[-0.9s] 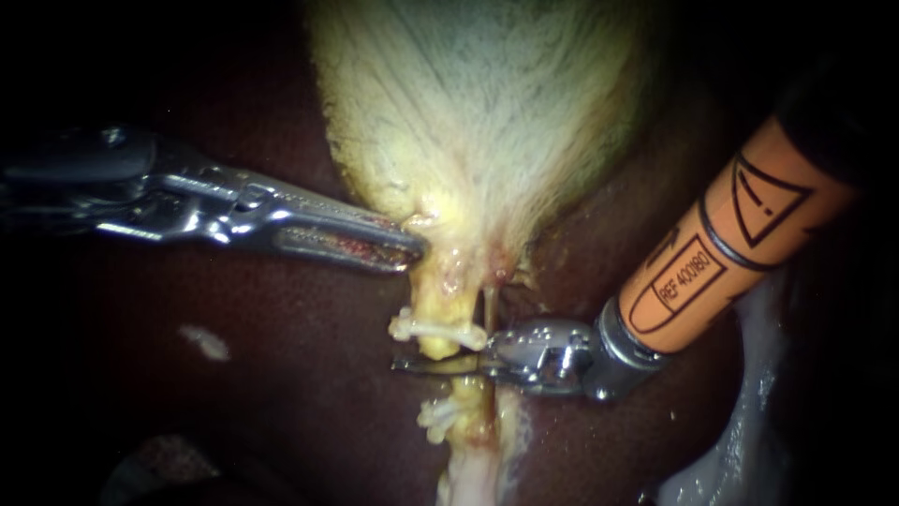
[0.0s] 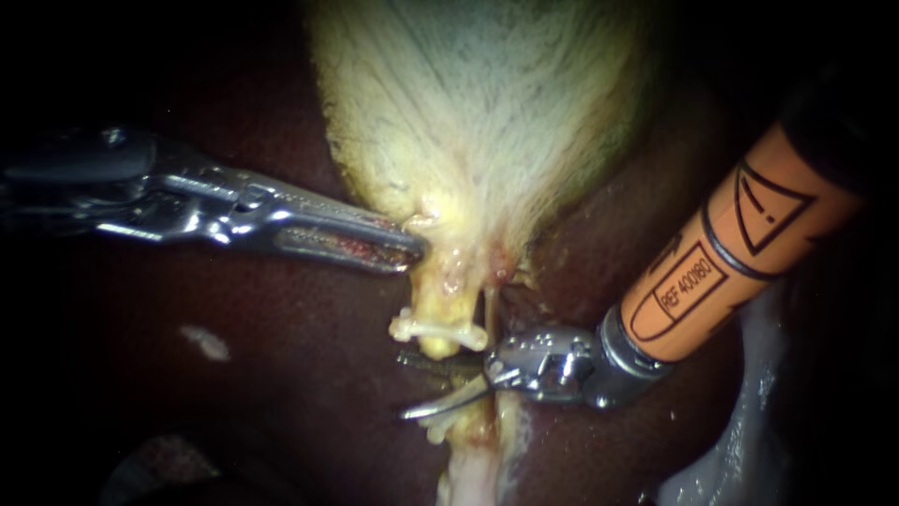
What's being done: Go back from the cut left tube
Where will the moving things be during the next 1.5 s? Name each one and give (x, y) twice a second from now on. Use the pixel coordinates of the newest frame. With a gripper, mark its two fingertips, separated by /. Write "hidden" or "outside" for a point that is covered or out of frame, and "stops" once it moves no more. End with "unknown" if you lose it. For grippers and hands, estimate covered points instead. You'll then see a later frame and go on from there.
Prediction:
right gripper: (398, 356)/(402, 416) (434, 375)/(445, 437) (530, 343)/(548, 415) (563, 301)/(579, 378)

